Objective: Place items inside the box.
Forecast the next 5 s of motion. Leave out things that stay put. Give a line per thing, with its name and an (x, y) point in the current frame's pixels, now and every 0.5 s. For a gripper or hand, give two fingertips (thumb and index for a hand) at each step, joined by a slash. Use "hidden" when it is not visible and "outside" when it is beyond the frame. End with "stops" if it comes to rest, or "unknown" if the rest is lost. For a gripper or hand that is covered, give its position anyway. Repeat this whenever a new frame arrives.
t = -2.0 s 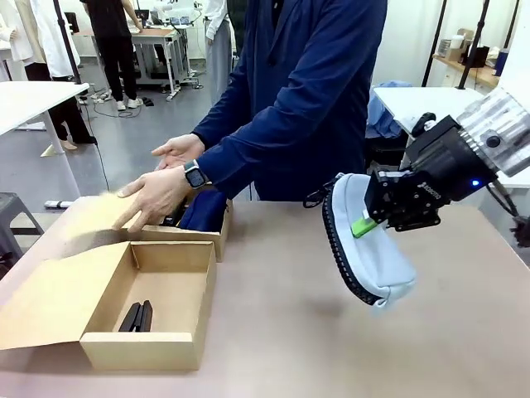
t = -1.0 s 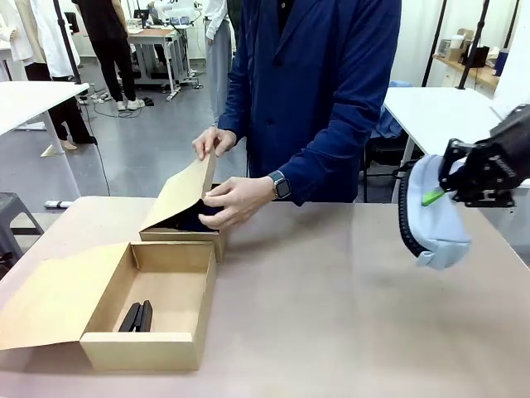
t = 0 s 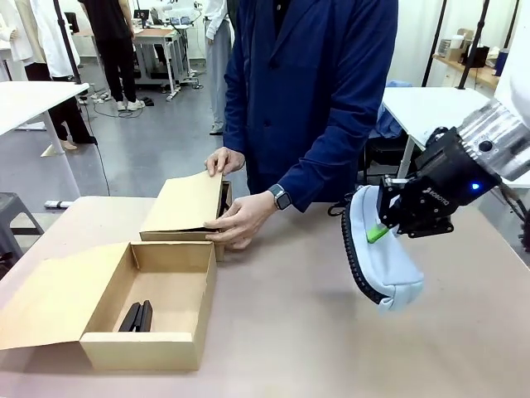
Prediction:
light blue zippered pouch: (380, 248) (406, 231) (381, 249) (252, 271) (189, 269) (185, 282) (134, 293) (128, 305) (135, 300) (141, 308) (147, 307)
hand on the left: (224, 173)/(219, 172) (234, 182)/(224, 188) (236, 169)/(225, 177) (234, 197)/(227, 192) outside outside outside outside outside outside outside
hand on the right: (217, 220)/(205, 225) (225, 217)/(212, 228) (254, 193)/(240, 206) outside outside outside (353, 209)/(358, 221) (344, 211)/(350, 222) (343, 211)/(349, 222) outside outside
robot's right gripper: (373, 240)/(371, 239) (397, 224)/(396, 223) (372, 242)/(371, 241) (258, 254)/(256, 253) (209, 244)/(207, 242) (195, 259)/(193, 258) (137, 272)/(134, 272) (130, 288)/(128, 288) (135, 281)/(134, 280) (144, 305)/(142, 305) (147, 306)/(146, 306)

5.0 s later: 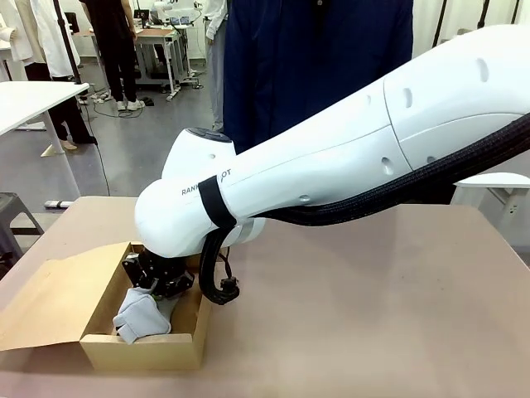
light blue zippered pouch: (147, 307) (146, 301) (147, 297) (150, 294) stops
robot's right gripper: (147, 306)/(146, 306) (145, 296)/(144, 295) (156, 298)/(138, 291) (159, 289)/(132, 277) (176, 267)/(135, 242) (198, 262)/(159, 232) (214, 212)/(185, 171) (349, 172)/(348, 119) (428, 199)/(433, 146) (442, 263)/(426, 219) (450, 251)/(440, 205)

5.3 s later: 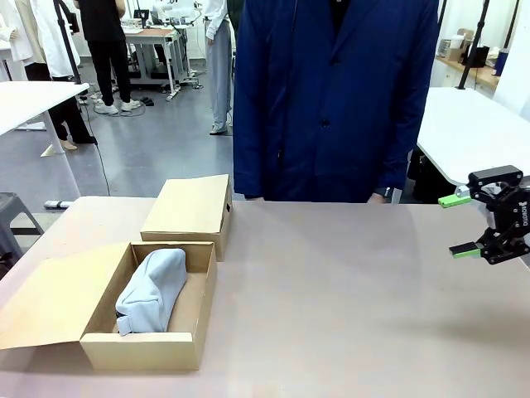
cardboard box with hinged lid: (114, 304) (114, 304) (114, 304) (114, 304) (114, 304) (114, 304) (114, 304) (114, 304) (114, 304) (111, 300) (109, 293)
hand on the left: (263, 216)/(257, 226) (263, 216)/(257, 226) (266, 216)/(259, 226) (273, 214)/(266, 225) (276, 213)/(269, 224) (270, 213)/(263, 225) (265, 214)/(258, 226) (264, 215)/(257, 227) (264, 216)/(258, 227) (261, 215)/(254, 226) (259, 214)/(252, 226)
robot's left gripper: outside (9, 215)/(39, 210) (10, 265)/(38, 220) (14, 260)/(27, 216) (21, 258)/(37, 214) (13, 267)/(32, 230) (15, 289)/(33, 256) (21, 302)/(39, 270) (28, 303)/(48, 272) (47, 297)/(70, 266) (53, 275)/(76, 243)

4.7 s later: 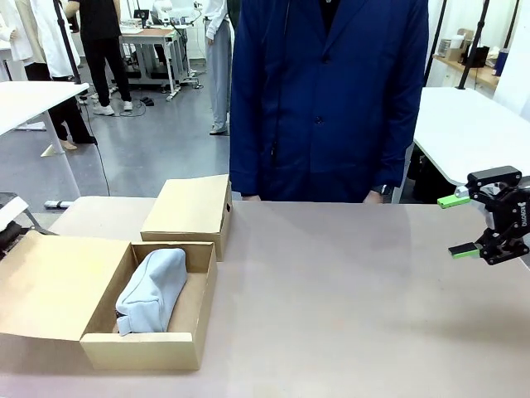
cardboard box with hinged lid: (110, 298) (108, 289) (145, 291) (147, 293) (149, 294) (152, 296) (152, 300) (152, 303) stops
robot's left gripper: (48, 293)/(73, 262) (54, 266)/(78, 232) (99, 271)/(125, 230) (106, 253)/(129, 210) (100, 252)/(126, 212) (151, 254)/(164, 217) (162, 269)/(180, 229) (161, 293)/(182, 256) (161, 293)/(180, 256) (41, 266)/(83, 245) (32, 228)/(57, 233)

